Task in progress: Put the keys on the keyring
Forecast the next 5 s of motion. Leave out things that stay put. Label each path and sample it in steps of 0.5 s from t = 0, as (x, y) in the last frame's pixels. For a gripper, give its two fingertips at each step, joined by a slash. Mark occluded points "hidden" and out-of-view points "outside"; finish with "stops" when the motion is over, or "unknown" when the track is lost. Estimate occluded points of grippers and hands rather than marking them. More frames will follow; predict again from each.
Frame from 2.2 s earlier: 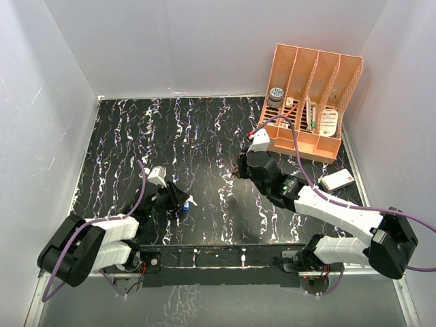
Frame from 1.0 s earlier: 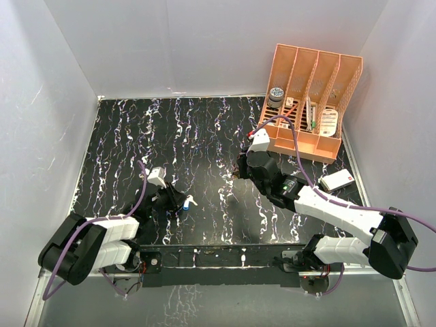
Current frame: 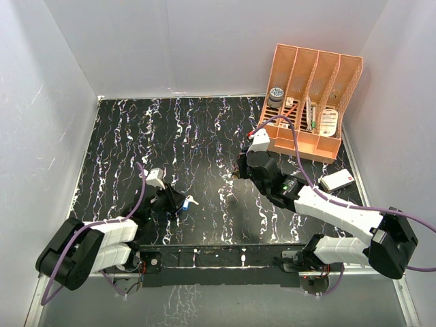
robot's left gripper: (181, 196)/(184, 196) (180, 196)/(185, 195) (179, 191)/(186, 190) (181, 194)/(189, 194) (183, 195)/(191, 194) (185, 195)/(192, 195) (189, 192)/(196, 192) (191, 192)/(197, 191) (186, 190)/(194, 189) (175, 188)/(184, 187) (177, 190)/(187, 190)

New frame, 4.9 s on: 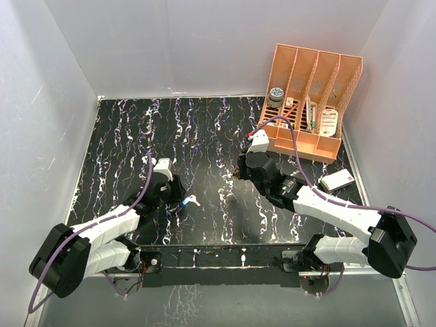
key with blue tag: (190, 201) (190, 201) (190, 201) (190, 201) (190, 201) (190, 200) (189, 199) (193, 189) (200, 181) (207, 180) (210, 181)
red keyring with keys: (236, 174) (236, 174) (236, 174) (236, 174) (236, 174) (236, 174) (234, 176) (227, 181) (219, 185) (215, 185) (215, 185)
robot's left gripper: (176, 190)/(185, 190) (178, 191)/(188, 191) (180, 193)/(189, 193) (182, 194)/(191, 195) (184, 195)/(190, 195) (186, 194)/(189, 194) (188, 193)/(189, 193) (193, 180)/(194, 181) (200, 176)/(201, 177) (208, 177)/(209, 178) (210, 179)/(211, 180)
robot's right gripper: (239, 161)/(240, 160) (239, 161)/(240, 160) (239, 161)/(240, 160) (239, 160)/(240, 160) (239, 160)/(240, 160) (239, 160)/(240, 160) (237, 161)/(238, 161) (226, 170)/(227, 170) (217, 173)/(218, 173) stops

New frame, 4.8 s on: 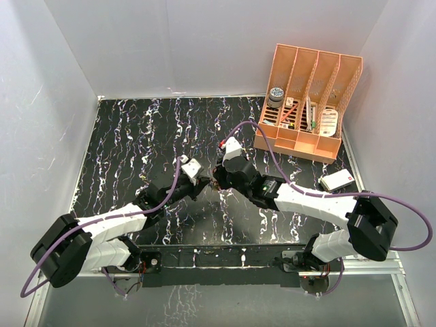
key with blue tag: (210, 181) (210, 181) (211, 181) (212, 182) (219, 182) (226, 183) (224, 183) (220, 180) stops
red keyring with keys: (215, 185) (215, 185) (215, 185) (216, 185) (219, 180) (226, 176) (224, 173) (222, 172) stops
robot's left gripper: (210, 179)/(211, 180) (210, 178)/(211, 179) (210, 178)/(211, 179) (212, 179)/(213, 181) (210, 179)/(215, 184) (195, 170)/(206, 176) (210, 159)/(221, 163) (214, 159)/(222, 162) (219, 160)/(225, 162) stops
robot's right gripper: (214, 174)/(215, 173) (214, 174)/(215, 173) (214, 174)/(215, 174) (215, 174)/(216, 173) (217, 171)/(218, 170) (227, 169)/(228, 169) (223, 170)/(224, 169) (219, 167)/(220, 166) stops

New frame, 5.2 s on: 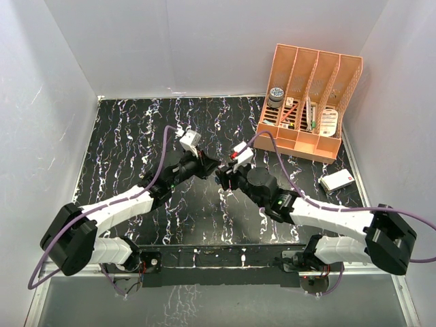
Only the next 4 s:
key with blue tag: (218, 180) (207, 173) (206, 172) (204, 173) (202, 172) (210, 176) (210, 176) (207, 175) (205, 175)
red keyring with keys: (219, 172) (209, 166) (209, 166) (205, 166) (203, 165) (212, 169) stops
robot's left gripper: (219, 160)/(220, 161) (204, 150)/(205, 151) (202, 152)/(203, 152) (197, 152)/(199, 152) (196, 154)/(198, 153) (212, 157)/(213, 157) (208, 153)/(209, 153) (198, 153)/(208, 152) (168, 141)/(189, 133)
robot's right gripper: (216, 170)/(227, 163) (236, 159)/(261, 155) (236, 162)/(262, 159) (238, 161)/(264, 158) (238, 161)/(264, 158) (238, 162)/(263, 158) (236, 163)/(262, 159) stops

